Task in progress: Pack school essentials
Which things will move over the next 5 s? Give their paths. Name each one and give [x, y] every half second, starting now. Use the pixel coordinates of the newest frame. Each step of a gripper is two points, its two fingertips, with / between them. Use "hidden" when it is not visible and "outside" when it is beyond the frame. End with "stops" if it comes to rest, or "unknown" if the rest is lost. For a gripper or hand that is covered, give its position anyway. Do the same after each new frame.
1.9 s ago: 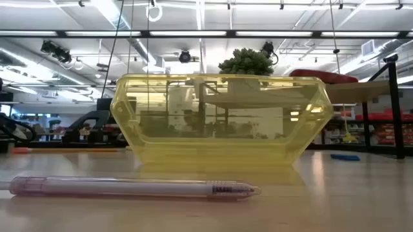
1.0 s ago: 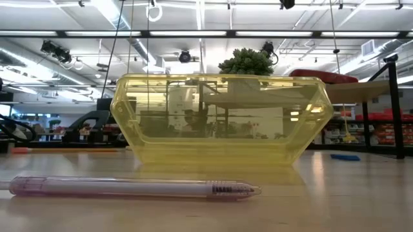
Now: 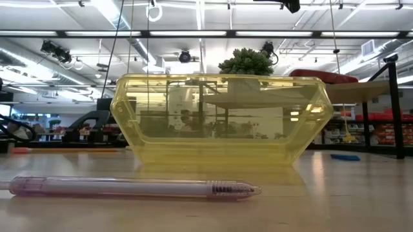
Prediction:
robot's left gripper: outside outside outside [165, 30]/[172, 9] [165, 33]/[172, 11] outside outside outside outside stops
robot's right gripper: outside outside outside/[258, 6] outside/[262, 14] [264, 8]/[278, 33] [295, 10]/[310, 38] [382, 27]/outside outside outside outside outside

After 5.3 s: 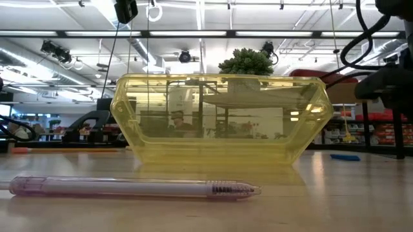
orange pencil: hidden hidden hidden hidden [407, 118] [338, 51] [280, 39] [262, 63] [255, 86] [251, 105] [222, 150]
robot's right gripper: outside outside outside outside [391, 112]/[397, 114] [289, 39]/[293, 41] [232, 17]/[234, 20] [204, 43]/[205, 46] [196, 59]/[198, 62] [189, 54]/[191, 60] [186, 48]/[193, 66]

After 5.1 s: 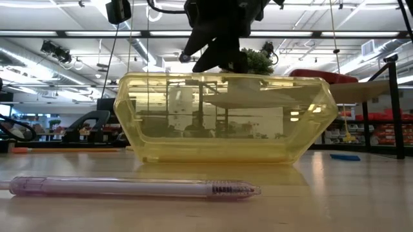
translucent purple pen: [128, 188] [128, 188] [128, 188] [128, 188] [128, 188] [128, 188] [128, 188] [128, 188] [128, 188] [143, 190] [181, 32]
robot's left gripper: outside outside outside [102, 42]/outside [49, 110]/outside [85, 155]/[3, 150] [69, 180]/outside [62, 186]/[23, 195] [55, 210]/[26, 220] [43, 215]/[29, 220] [106, 57]/[101, 54]
robot's right gripper: [186, 48]/[194, 66] [198, 24]/[208, 44] outside outside outside outside outside outside outside outside outside

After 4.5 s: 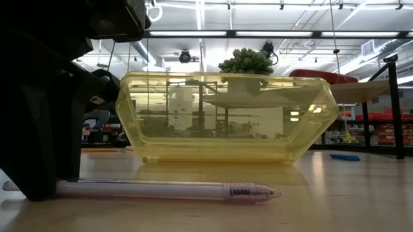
translucent purple pen: [143, 190] [181, 32] [230, 106] [280, 179] [303, 210] [307, 213] [312, 215] [315, 218] [317, 221] [319, 223] [321, 221]
translucent yellow pencil case: [225, 118] [230, 117] [230, 119] [231, 120] [232, 123] [233, 126] [235, 130] [234, 127] [232, 123] [231, 118] [226, 119]
robot's left gripper: [43, 215]/[29, 220] [106, 57]/[101, 54] outside [195, 84]/[175, 54] [170, 209]/[148, 221] [178, 227]/outside outside [231, 143]/[232, 140] [259, 5]/[260, 2] [232, 56]/[229, 39] [231, 155]/[219, 136]

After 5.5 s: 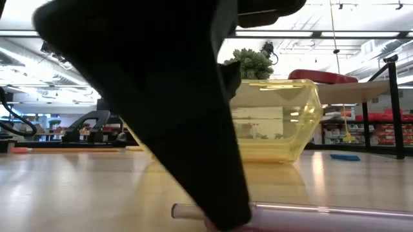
translucent purple pen: [323, 218] [325, 217] [325, 219] [312, 209] [303, 204] stops
robot's left gripper: [241, 202]/[239, 211] outside outside [238, 91]/[238, 91] [172, 65]/[172, 64] [120, 68]/[116, 65] outside outside outside outside outside
robot's right gripper: outside outside outside outside outside outside outside/[391, 29] outside/[363, 24] outside/[337, 21] outside/[360, 101] outside/[398, 160]

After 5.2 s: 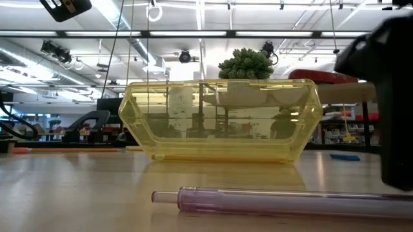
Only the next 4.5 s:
translucent purple pen: [303, 204] hidden hidden hidden hidden hidden [208, 87] [208, 91] [223, 156] [223, 156]
robot's left gripper: outside outside outside outside outside outside [58, 0]/outside [58, 0]/outside [54, 4]/[53, 1] [7, 42]/outside
robot's right gripper: outside/[405, 177] outside outside outside [205, 12]/[206, 14] [227, 49]/[227, 49] [242, 76]/[241, 77] [245, 77]/[244, 79] [247, 73]/[247, 79] [241, 30]/[243, 42]

